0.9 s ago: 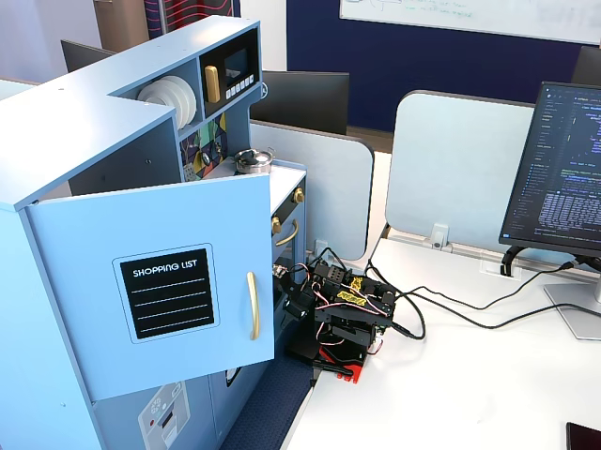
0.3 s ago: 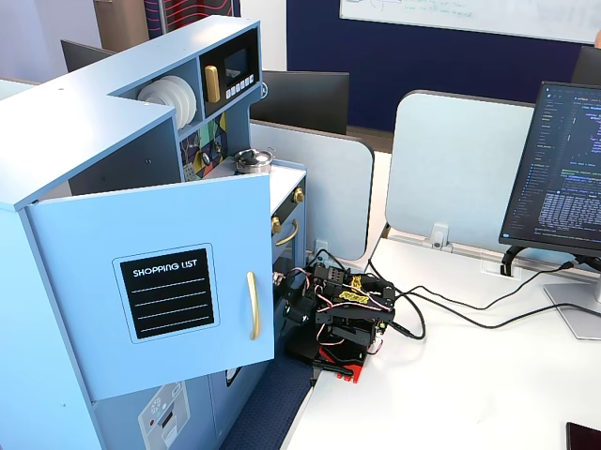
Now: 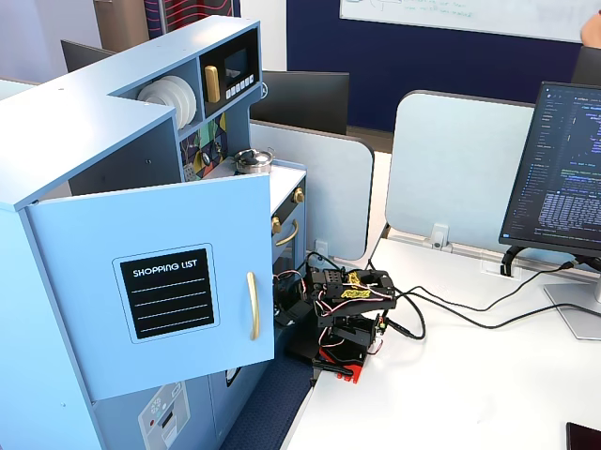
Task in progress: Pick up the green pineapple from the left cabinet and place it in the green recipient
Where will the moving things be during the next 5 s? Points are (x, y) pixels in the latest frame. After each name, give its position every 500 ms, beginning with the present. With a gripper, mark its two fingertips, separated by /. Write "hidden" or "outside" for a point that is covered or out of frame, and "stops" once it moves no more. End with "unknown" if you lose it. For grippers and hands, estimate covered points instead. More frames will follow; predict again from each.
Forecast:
black robot gripper: (246, 337)/(248, 330) (231, 317)/(232, 307) (210, 308)/(213, 292) (191, 308)/(196, 287) (179, 313)/(185, 289) (167, 317)/(173, 292) (154, 318)/(161, 292) (148, 314)/(153, 299) (150, 310)/(155, 296) (189, 276)/(195, 262) (234, 229)/(244, 218)

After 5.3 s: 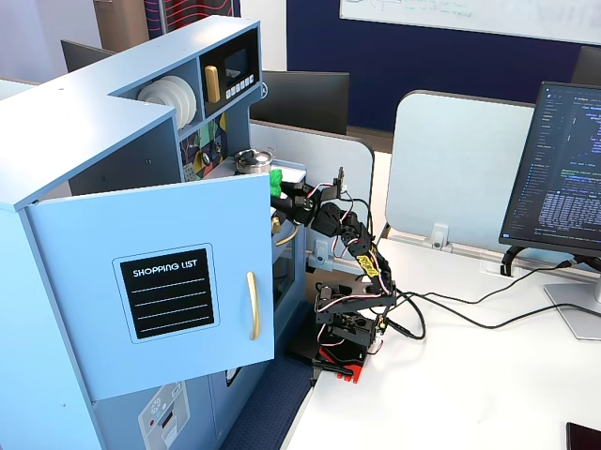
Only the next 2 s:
green toy pineapple: (272, 186) (240, 168) (199, 172) (185, 174) hidden
black robot gripper: (263, 197)/(278, 187) (231, 178)/(246, 169) (191, 182)/(204, 171) (180, 184)/(195, 173) (184, 184)/(205, 172)

